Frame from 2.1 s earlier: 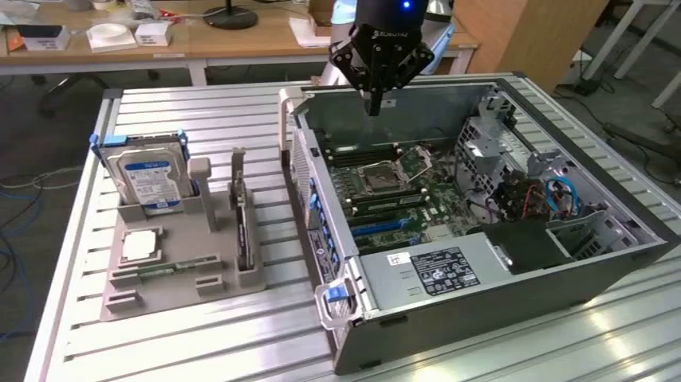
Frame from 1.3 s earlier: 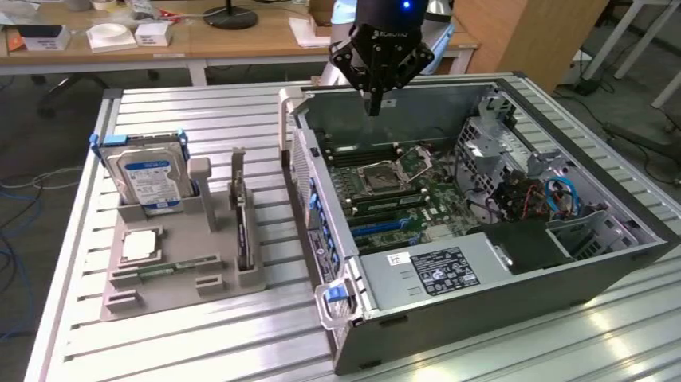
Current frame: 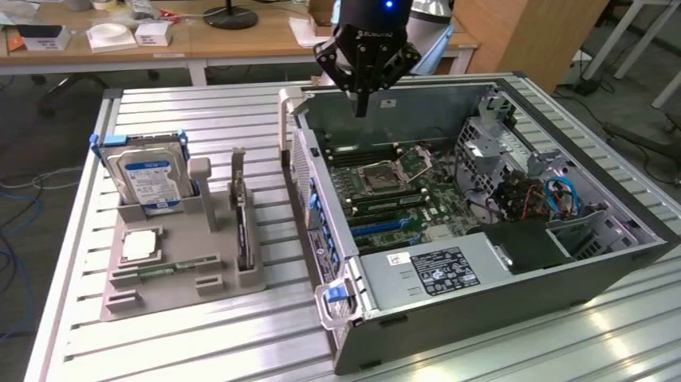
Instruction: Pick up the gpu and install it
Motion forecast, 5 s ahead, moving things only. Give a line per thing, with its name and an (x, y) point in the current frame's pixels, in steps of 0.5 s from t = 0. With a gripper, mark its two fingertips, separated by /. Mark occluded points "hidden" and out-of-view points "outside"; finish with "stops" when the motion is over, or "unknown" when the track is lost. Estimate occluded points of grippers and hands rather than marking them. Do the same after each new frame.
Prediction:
gripper: (358, 114)/(358, 114) (351, 115)/(350, 115) (343, 116)/(343, 116) (335, 116)/(334, 116) (325, 117)/(325, 117) (316, 118)/(316, 118) (307, 119)/(307, 119) (296, 120)/(296, 120) (284, 121)/(283, 122) (271, 123)/(271, 123) (259, 124)/(258, 124)

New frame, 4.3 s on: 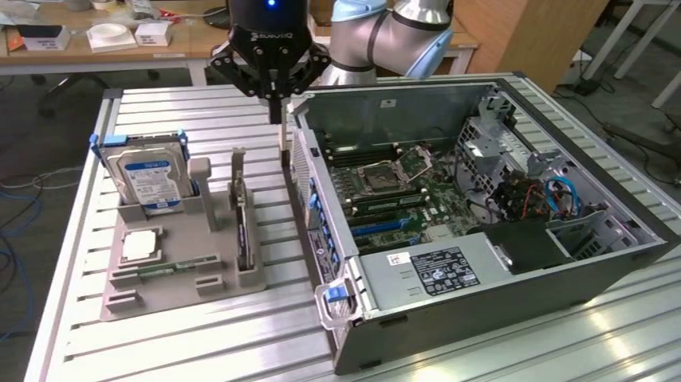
gripper: (276, 122)/(276, 122) (264, 124)/(263, 124) (251, 125)/(251, 125) (239, 126)/(239, 126) (229, 127)/(229, 127) (229, 127)/(229, 127) (229, 127)/(229, 127) (229, 127)/(229, 127) (234, 127)/(223, 128) (244, 125)/(213, 127) (249, 126)/(207, 129)

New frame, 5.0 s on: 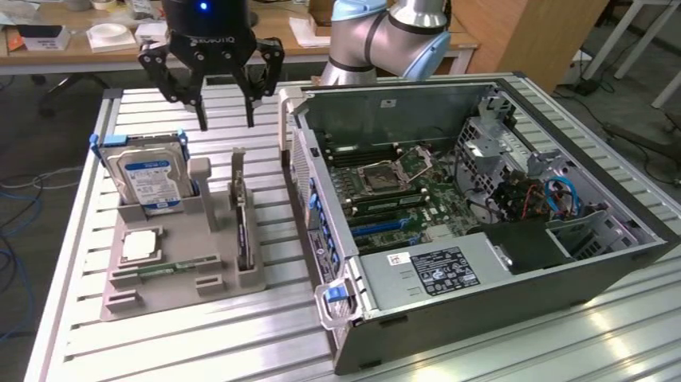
gripper: (249, 126)/(207, 129) (247, 130)/(205, 134) (246, 139)/(205, 144) (248, 149)/(206, 154) (248, 156)/(208, 161) (249, 162)/(209, 168) (250, 169)/(211, 175) (251, 175)/(212, 181) (252, 181)/(213, 187) (253, 189)/(214, 195) (255, 194)/(216, 200)

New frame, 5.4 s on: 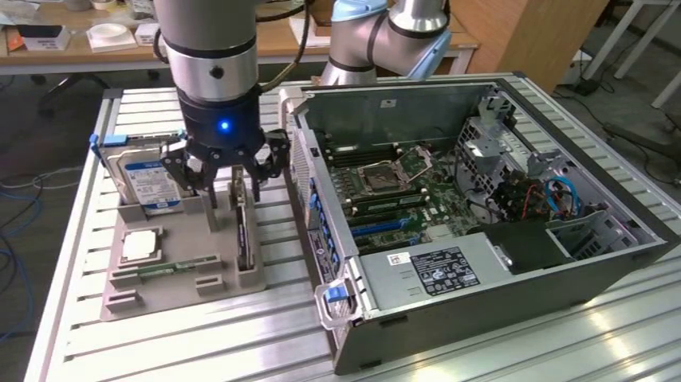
gripper: (255, 199)/(217, 205) (256, 204)/(219, 210) (257, 209)/(220, 214) (258, 213)/(221, 218) (257, 213)/(221, 218) (257, 215)/(222, 220) (258, 218)/(223, 223) (258, 221)/(224, 226) (258, 225)/(225, 230) stops

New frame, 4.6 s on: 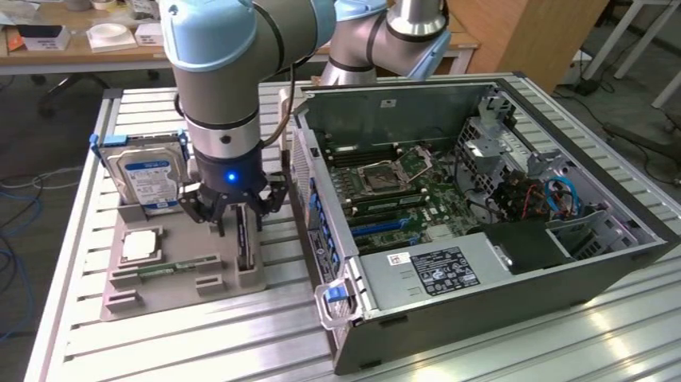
gripper: (259, 228)/(225, 233) (259, 228)/(225, 233) (258, 228)/(226, 233) (252, 230)/(233, 233) (250, 231)/(235, 233) (248, 231)/(237, 233) (248, 231)/(237, 233) (248, 231)/(237, 233) (248, 230)/(236, 232) (248, 226)/(236, 228) (247, 220)/(235, 222)

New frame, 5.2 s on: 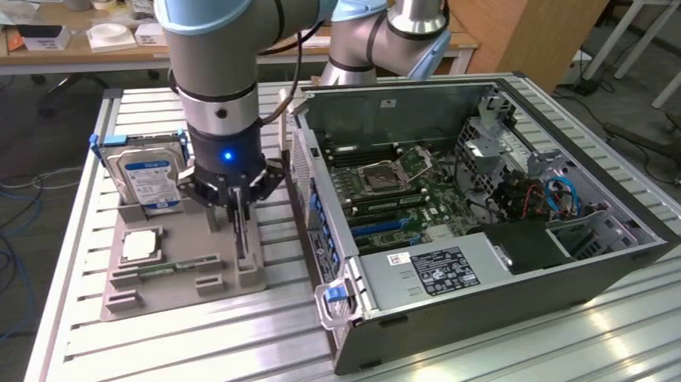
graphics card: (238, 204) (237, 198) (236, 192) (235, 187) (234, 181) (233, 174) (232, 166) (231, 159) (229, 151) (228, 142) (226, 134)
gripper: (246, 217)/(234, 219) (245, 211)/(233, 213) (244, 205)/(232, 207) (243, 200)/(231, 201) (243, 193)/(230, 195) (242, 186)/(228, 188) (240, 179)/(227, 180) (239, 171)/(225, 172) (238, 162)/(224, 164) (237, 153)/(222, 154) (235, 144)/(221, 146)

